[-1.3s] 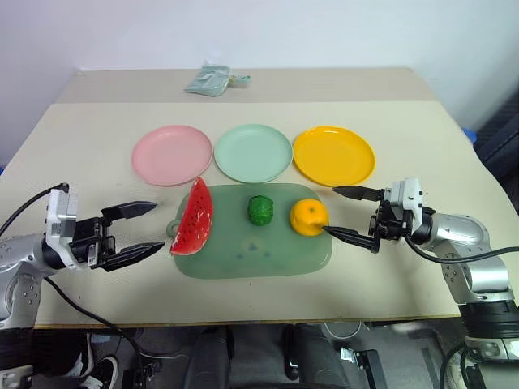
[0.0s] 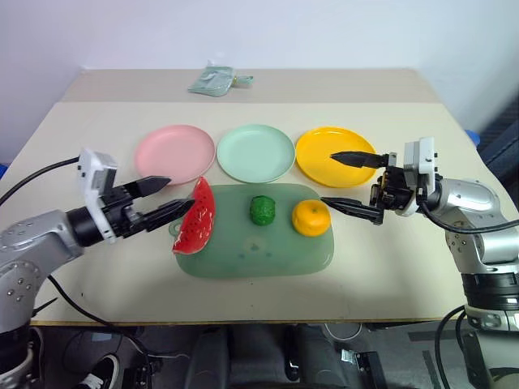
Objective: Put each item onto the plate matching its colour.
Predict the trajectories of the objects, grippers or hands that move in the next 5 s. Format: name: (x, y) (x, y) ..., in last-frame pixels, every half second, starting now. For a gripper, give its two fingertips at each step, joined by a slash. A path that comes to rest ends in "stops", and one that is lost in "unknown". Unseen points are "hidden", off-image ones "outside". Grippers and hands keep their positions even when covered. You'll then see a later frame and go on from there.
red watermelon slice: (197, 218) (197, 218) (197, 218) (200, 202) (188, 164) (175, 144) (168, 146) stops
green lime: (263, 211) (263, 211) (263, 211) (263, 211) (263, 211) (263, 211) (263, 211) (263, 211) (263, 211) (260, 211) (253, 141)
left gripper: (172, 179)/(195, 200) (183, 184)/(214, 194) (189, 199)/(221, 203) (195, 185)/(210, 187) (182, 149)/(191, 150) (168, 129)/(184, 132) (170, 111)/(194, 128) (192, 151)/(204, 185) (186, 189)/(192, 230) (189, 189)/(196, 233) (179, 160)/(196, 195)
right gripper: (329, 156)/(320, 199) (315, 160)/(308, 203) (310, 161)/(302, 206) (312, 161)/(304, 205) (309, 147)/(297, 189) (311, 138)/(295, 179) (308, 141)/(292, 182) (293, 150)/(281, 190) (250, 180)/(242, 219) (256, 193)/(251, 229) (252, 125)/(238, 150)

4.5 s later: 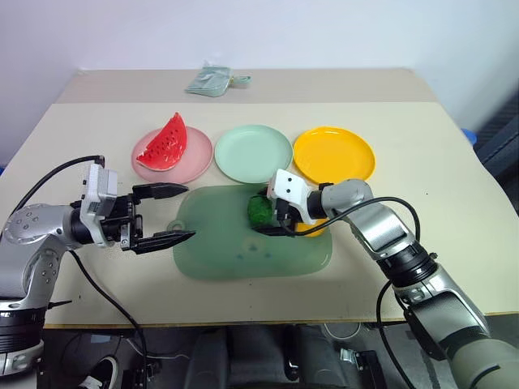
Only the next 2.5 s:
green lime: (260, 211) (253, 141) (252, 152) (251, 165) stops
yellow-orange round fruit: (311, 218) (311, 218) (311, 218) (311, 218) (306, 193) (319, 126)
left gripper: (189, 189)/(196, 233) (179, 160)/(196, 195) (184, 163)/(200, 200) (197, 185)/(204, 227) (202, 185)/(207, 228) (193, 163)/(208, 200)
right gripper: (256, 193)/(251, 229) (252, 125)/(238, 150) (274, 112)/(256, 140) (294, 162)/(283, 195) (299, 174)/(289, 204) (320, 109)/(300, 132)

